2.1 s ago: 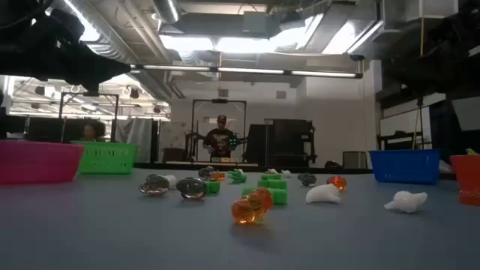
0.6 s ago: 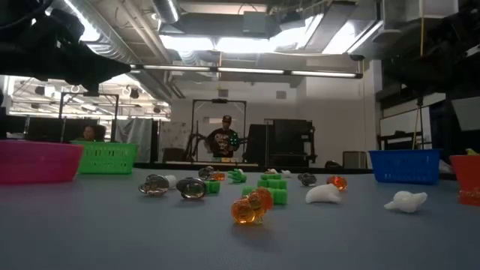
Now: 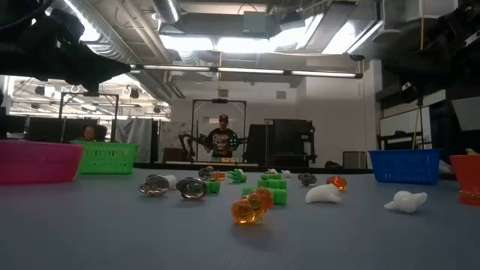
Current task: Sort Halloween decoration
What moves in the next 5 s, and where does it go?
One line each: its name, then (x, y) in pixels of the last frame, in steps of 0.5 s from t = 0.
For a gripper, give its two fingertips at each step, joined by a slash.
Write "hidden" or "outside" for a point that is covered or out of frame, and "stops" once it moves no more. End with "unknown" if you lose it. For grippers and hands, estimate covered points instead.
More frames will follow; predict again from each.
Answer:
robot's right gripper: (389, 58)/(388, 58) (392, 23)/(383, 36) (395, 16)/(381, 36) (359, 13)/(356, 29) (310, 71)/(320, 78) (283, 114)/(294, 118) (272, 144)/(283, 147) (269, 164)/(280, 165) (269, 167)/(280, 168) (268, 170)/(280, 171) (268, 178)/(280, 177)

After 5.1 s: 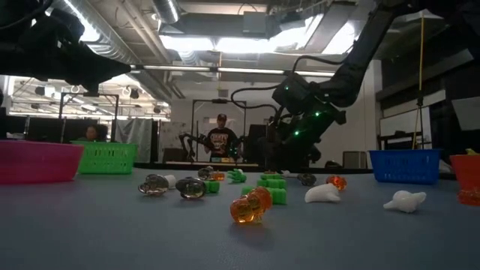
robot's right gripper: (267, 177)/(278, 176) (268, 177)/(274, 177) (269, 177)/(274, 177) (268, 163)/(273, 163) (270, 155)/(275, 155) (266, 152)/(277, 154) (262, 166)/(274, 168) (263, 167)/(275, 168) (263, 174)/(275, 175) (264, 174)/(271, 174) (266, 175)/(269, 175)

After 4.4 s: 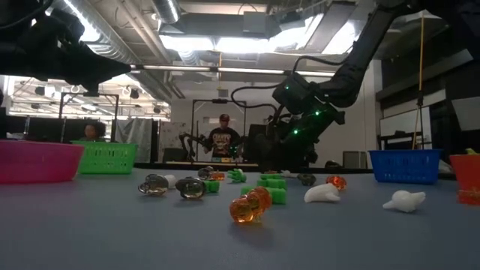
white ghost figurine: (270, 172) (270, 171) (270, 171) (274, 165) (295, 144) (353, 130) (395, 135) hidden hidden hidden hidden
robot's left gripper: (130, 69)/(130, 69) (130, 69)/(130, 69) (130, 69)/(130, 69) (130, 69)/(130, 69) (129, 69)/(129, 69) (129, 68)/(129, 68) (129, 69)/(129, 69) (129, 68)/(129, 68) (130, 66)/(129, 63) (135, 56)/(132, 46) (155, 58)/(153, 49)
robot's right gripper: (263, 174)/(272, 174) (266, 174)/(269, 175) (266, 174)/(270, 175) (272, 162)/(275, 163) (292, 137)/(295, 138) (365, 128)/(366, 130) (398, 135)/(400, 135) stops

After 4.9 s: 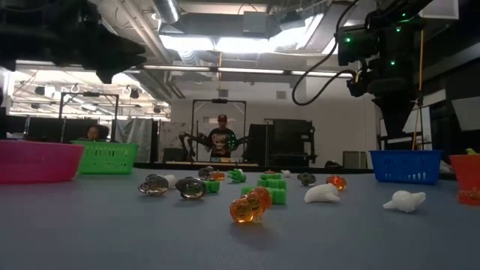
translucent orange ring: (217, 176) (217, 176) (217, 176) (217, 176) (217, 176) (217, 176) (217, 176) (221, 176) (245, 176) stops
robot's left gripper: (149, 58)/(147, 49) (186, 52)/(186, 43) (227, 60)/(227, 52) (220, 141)/(220, 138) (212, 170)/(211, 170) (204, 176)/(203, 177) (205, 179)/(204, 179) (205, 179)/(205, 179) (208, 177)/(208, 177) (213, 172)/(214, 173) (220, 164)/(222, 166)

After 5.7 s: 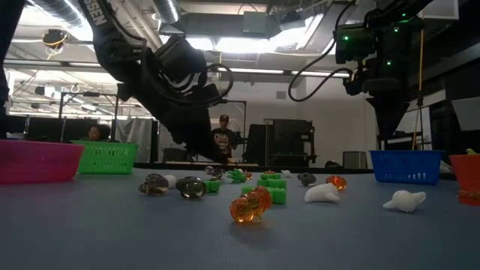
smoky gray skull ring: (215, 174) (215, 174) (215, 174) hidden hidden hidden (220, 147) (221, 119) hidden hidden hidden
robot's left gripper: (226, 163)/(227, 164) (221, 176)/(223, 179) (218, 181)/(218, 182) (219, 180)/(219, 181) (219, 180)/(219, 181) (220, 178)/(220, 179) (226, 148)/(227, 148) (205, 104)/(206, 103) (140, 112)/(140, 112) (127, 117)/(128, 118) (125, 116)/(127, 118)

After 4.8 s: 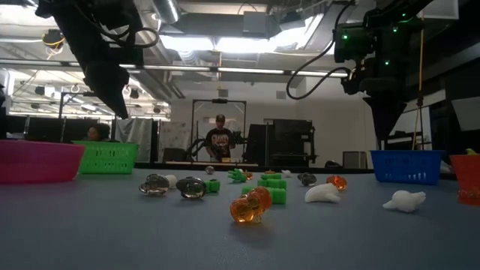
white ghost figurine: (286, 173) (286, 173) (286, 173) (286, 173) (286, 173) (286, 173) (286, 173) (286, 173) (286, 173) (286, 173) (291, 158)
robot's right gripper: (383, 134)/(389, 134) (381, 131)/(387, 132) (312, 93)/(325, 99) (290, 129)/(304, 133) (278, 151)/(293, 152) (279, 171)/(294, 168) (280, 172)/(295, 170) (283, 175)/(292, 174) (286, 177)/(290, 176) (287, 177)/(290, 176) (294, 154)/(297, 154)

